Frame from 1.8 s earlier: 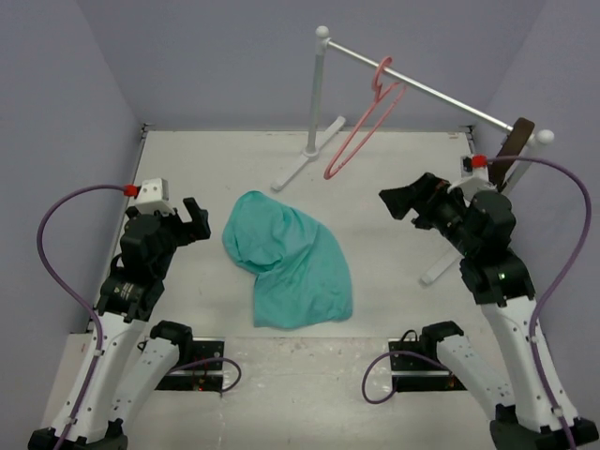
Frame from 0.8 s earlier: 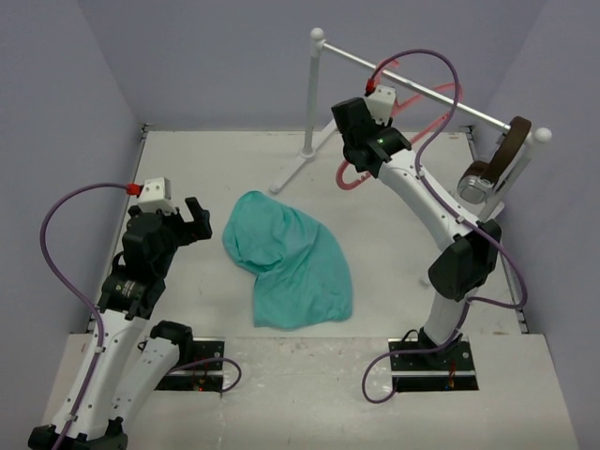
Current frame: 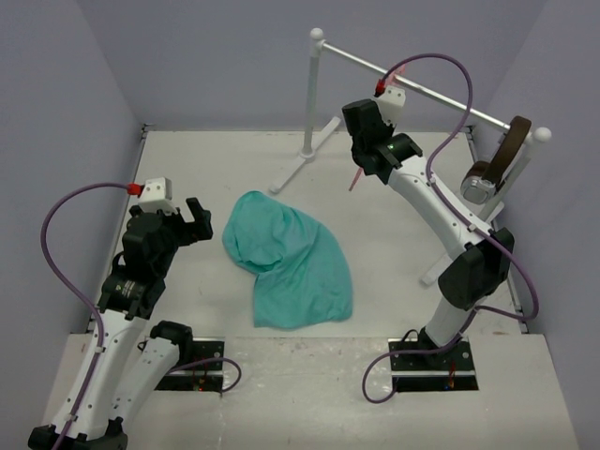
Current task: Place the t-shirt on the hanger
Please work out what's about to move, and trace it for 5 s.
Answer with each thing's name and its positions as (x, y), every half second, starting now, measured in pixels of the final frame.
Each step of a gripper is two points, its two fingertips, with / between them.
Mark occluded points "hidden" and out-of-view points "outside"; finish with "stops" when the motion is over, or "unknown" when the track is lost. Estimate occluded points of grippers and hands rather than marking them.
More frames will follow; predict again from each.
teal t-shirt: (291, 262) (291, 262) (291, 262) (292, 262) (285, 245) (276, 225) (271, 220) (248, 209) (257, 235) (262, 237) (263, 238)
pink plastic hanger: (377, 127) (386, 119) (378, 165) (368, 213) (377, 211) (389, 207) (406, 201) (417, 197) (416, 197) (414, 200) (407, 202)
robot's left gripper: (172, 216)/(208, 212) (174, 216)/(210, 212) (214, 232)/(245, 225) (262, 253)/(262, 253) (255, 164)/(255, 164) (290, 156)/(290, 156) (280, 145)/(280, 145) (229, 134)/(229, 134) (333, 241)/(334, 242) (266, 216)/(292, 216) (249, 257)/(274, 256)
robot's right gripper: (372, 143)/(373, 143) (379, 142)/(380, 143) (381, 201)/(382, 201) (382, 234)/(383, 233) (388, 234)/(389, 234) (405, 232)/(406, 232) (426, 228)/(427, 228) (425, 227)/(427, 227) (424, 220)/(425, 220) (425, 223)/(426, 223) (413, 224)/(414, 224)

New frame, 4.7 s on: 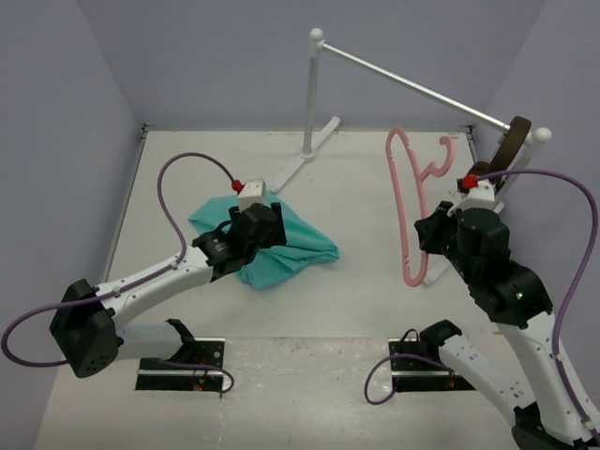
teal t-shirt: (263, 238) (263, 238) (272, 244) (287, 253) (296, 266) (302, 272) (305, 272) (310, 272) (302, 253) (290, 236) (290, 226)
pink plastic hanger: (413, 201) (402, 203) (402, 202) (409, 200) (413, 197) (402, 199) (393, 201) (385, 204) (372, 216) (359, 234) (355, 231)
robot's left gripper: (256, 229)/(281, 227) (242, 258)/(270, 256) (262, 267)/(262, 267) (330, 272)/(330, 272) (313, 277)/(343, 293) (266, 294)/(286, 292) (269, 288)/(284, 284) (267, 244)/(267, 244) (285, 165)/(285, 165) (277, 184)/(277, 184) (282, 176)/(282, 176)
robot's right gripper: (419, 222)/(420, 222) (410, 223)/(411, 223) (405, 222)/(406, 222) (414, 219)/(415, 219) (419, 217)/(420, 217) (410, 217)/(411, 217) (406, 218)/(407, 218) (397, 223)/(398, 223) (393, 235)/(394, 234) (386, 256)/(386, 256) (362, 259)/(363, 259)

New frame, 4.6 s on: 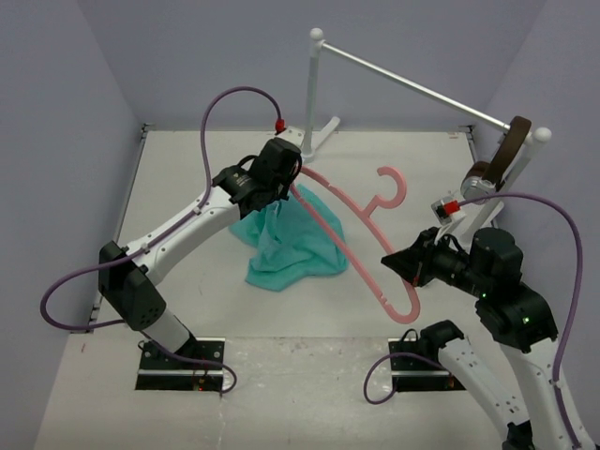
teal t-shirt: (289, 234) (291, 225) (292, 215) (287, 216) (281, 217) (267, 231) (253, 245) (251, 244) (253, 239) (255, 233) (252, 233)
pink plastic hanger: (358, 235) (355, 231) (351, 226) (335, 214) (318, 202) (329, 201) (340, 200) (329, 242) (320, 235) (299, 229) (281, 230)
robot's left gripper: (277, 183)/(277, 183) (283, 176)/(283, 176) (268, 166)/(268, 166) (277, 162)/(277, 162) (274, 159)/(274, 159) (247, 134)/(247, 134) (241, 181)/(241, 181) (251, 174)/(251, 174) (252, 180)/(252, 180) (252, 176)/(252, 176) (231, 181)/(231, 181)
robot's right gripper: (384, 258)/(384, 257) (361, 258)/(361, 257) (371, 240)/(372, 239) (377, 230)/(378, 230) (339, 220)/(340, 219) (307, 221)/(308, 221) (356, 228)/(357, 227) (351, 263)/(352, 263) (338, 253)/(338, 252) (318, 240)/(319, 239) (300, 249)/(301, 248)

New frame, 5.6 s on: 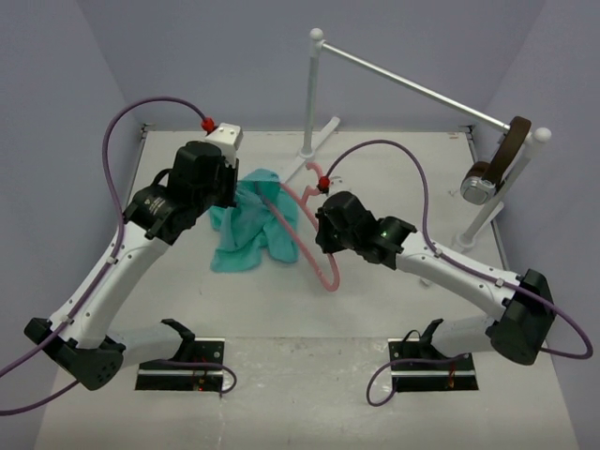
teal t-shirt: (252, 221) (302, 188) (302, 189) (283, 203) (259, 218) (254, 218) stops
pink plastic hanger: (299, 222) (359, 213) (389, 216) (410, 215) (391, 217) (375, 220) (361, 238) (345, 261) (338, 273) (340, 271) (323, 253)
robot's left gripper: (235, 186)/(235, 186) (256, 177)/(256, 177) (302, 190)/(332, 204) (285, 214)/(285, 214) (234, 220)/(266, 223) (284, 257)/(306, 274) (294, 237)/(294, 237) (289, 206)/(289, 206) (291, 191)/(291, 191) (289, 188)/(289, 188) (288, 186)/(288, 186)
robot's right gripper: (321, 238)/(322, 238) (360, 237)/(361, 237) (399, 239)/(400, 239) (415, 244)/(416, 244) (392, 241)/(393, 241) (382, 242)/(383, 242) (371, 257)/(372, 257) (361, 286)/(362, 285) (361, 293)/(362, 293) (359, 298)/(360, 298) (339, 266)/(340, 266)

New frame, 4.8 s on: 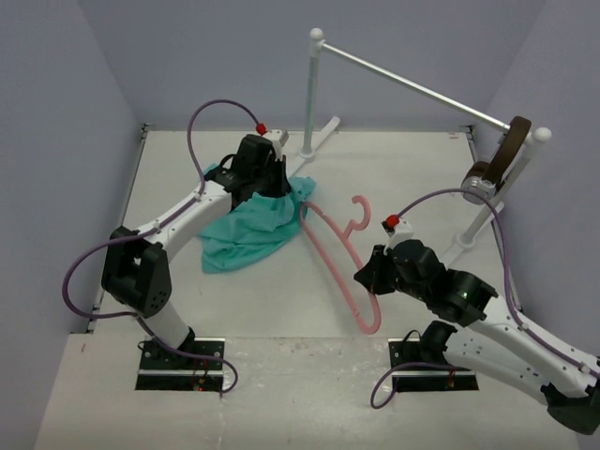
teal t-shirt: (251, 219) (251, 217) (251, 212) (248, 212) (249, 210) (267, 186) (268, 189) (275, 191) (274, 210) (273, 230) (272, 233)
pink plastic hanger: (343, 258) (314, 242) (319, 219) (290, 205) (278, 197) (284, 176) (296, 174) (312, 182) (309, 202) (307, 222) (304, 204)
robot's left gripper: (289, 189)/(289, 189) (286, 185)/(286, 185) (285, 180)/(285, 180) (270, 159)/(270, 159) (261, 160)/(261, 160) (272, 158)/(272, 158) (242, 117)/(280, 132) (251, 106)/(276, 151) (293, 168)/(296, 212) (294, 201)/(295, 208) (283, 204)/(284, 206)
robot's right gripper: (356, 275)/(357, 275) (327, 262)/(328, 262) (336, 237)/(337, 237) (302, 229)/(303, 229) (295, 208)/(295, 208) (295, 200)/(296, 200) (314, 198)/(315, 197) (343, 214)/(343, 213) (343, 231)/(343, 230) (347, 233)/(347, 231) (343, 221)/(361, 192)

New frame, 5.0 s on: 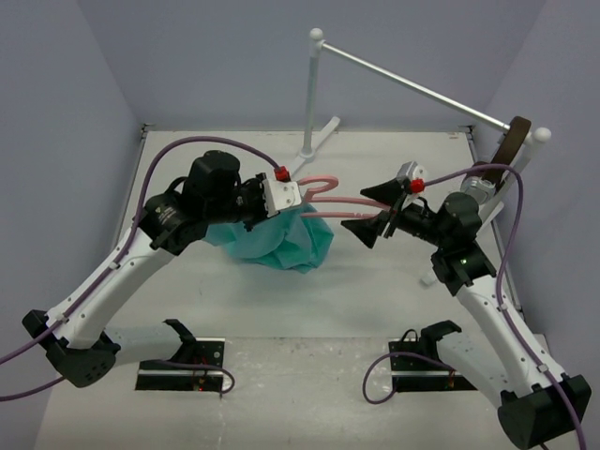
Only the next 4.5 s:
teal t-shirt: (272, 233) (265, 228) (265, 227) (270, 225) (284, 222) (318, 219) (356, 214) (357, 227) (358, 240) (360, 250)
pink plastic hanger: (304, 204) (287, 181) (290, 181) (289, 183) (286, 190) (308, 189) (351, 184) (352, 197) (352, 210) (349, 219)
robot's left gripper: (283, 204)/(283, 206) (268, 188)/(269, 189) (273, 188)/(274, 189) (269, 185)/(270, 187) (267, 202)/(268, 203) (290, 198)/(291, 199) (329, 185)/(330, 186) (333, 204)/(333, 205) (333, 211)/(333, 212) (331, 223)/(331, 224)
robot's right gripper: (343, 221)/(361, 192) (338, 223)/(355, 221) (289, 226)/(301, 226) (303, 233)/(304, 233) (395, 166)/(395, 166) (401, 158)/(401, 158) (374, 182)/(393, 179) (383, 178)/(407, 169) (370, 194)/(390, 182) (346, 184)/(357, 173)

